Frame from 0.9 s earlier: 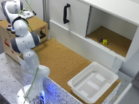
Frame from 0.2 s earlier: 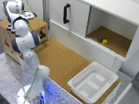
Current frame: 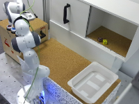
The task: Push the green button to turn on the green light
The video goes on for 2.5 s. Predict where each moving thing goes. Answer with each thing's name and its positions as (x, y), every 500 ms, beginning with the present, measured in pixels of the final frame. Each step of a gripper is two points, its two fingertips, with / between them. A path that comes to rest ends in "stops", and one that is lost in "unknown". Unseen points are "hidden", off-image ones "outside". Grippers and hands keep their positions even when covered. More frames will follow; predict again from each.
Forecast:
gripper: (19, 26)/(19, 26) (20, 28)/(20, 28) (21, 27)/(21, 27) (23, 22)/(23, 22) (33, 24)/(28, 24) (41, 29)/(34, 27)

